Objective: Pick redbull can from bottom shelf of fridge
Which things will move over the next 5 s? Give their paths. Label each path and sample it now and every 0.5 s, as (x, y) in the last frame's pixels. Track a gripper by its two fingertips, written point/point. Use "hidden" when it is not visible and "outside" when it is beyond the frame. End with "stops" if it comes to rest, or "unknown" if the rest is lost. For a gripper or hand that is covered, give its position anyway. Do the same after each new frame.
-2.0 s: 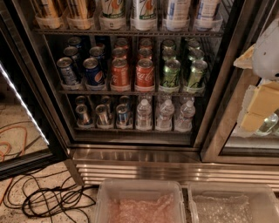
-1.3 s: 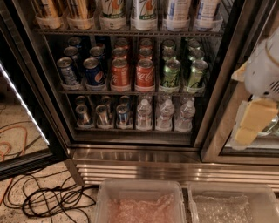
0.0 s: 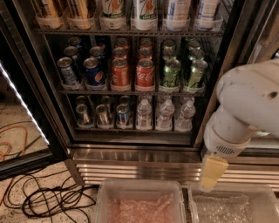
robot gripper: (205, 190)/(211, 130) (187, 192)/(196, 141) (179, 193)/(191, 145) (168, 193)/(184, 148) (150, 190)/(172, 149) (151, 190)/(172, 150) (149, 190)/(170, 150) (141, 184)/(163, 147) (136, 180)/(160, 147) (128, 176)/(155, 145) (120, 171)/(150, 144)

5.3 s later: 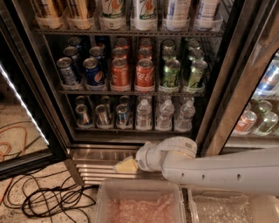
robot gripper: (114, 169)/(147, 142) (114, 166)/(147, 140) (111, 160)/(147, 137) (108, 154)/(146, 134) (107, 151)/(145, 134) (104, 148)/(143, 135) (101, 148)/(139, 135) (100, 147)/(139, 134) (101, 142)/(138, 131) (103, 135)/(136, 125) (105, 129)/(134, 122)

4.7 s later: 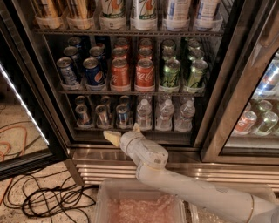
robot gripper: (104, 132)/(136, 123) (105, 129)/(133, 121) (106, 128)/(132, 121) (108, 123)/(131, 116) (109, 119)/(130, 114) (110, 115)/(131, 111) (111, 113)/(131, 108) (113, 113)/(131, 109) (115, 112)/(133, 109) (116, 112)/(134, 110) (117, 113)/(136, 110)

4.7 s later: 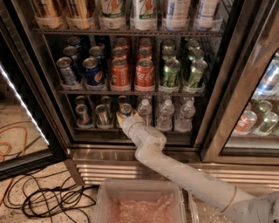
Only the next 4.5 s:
blue and silver Red Bull can: (126, 116) (127, 117) (127, 117) (128, 118) (127, 118) (124, 118) (123, 116) (120, 125) (118, 145) (117, 159)
robot gripper: (117, 112)/(135, 110) (118, 113)/(136, 110) (118, 114)/(138, 111) (119, 115)/(139, 111) (118, 116)/(138, 112) (114, 119)/(134, 112) (113, 116)/(135, 109) (111, 126)/(132, 118) (108, 145)/(129, 137) (107, 159)/(128, 151)

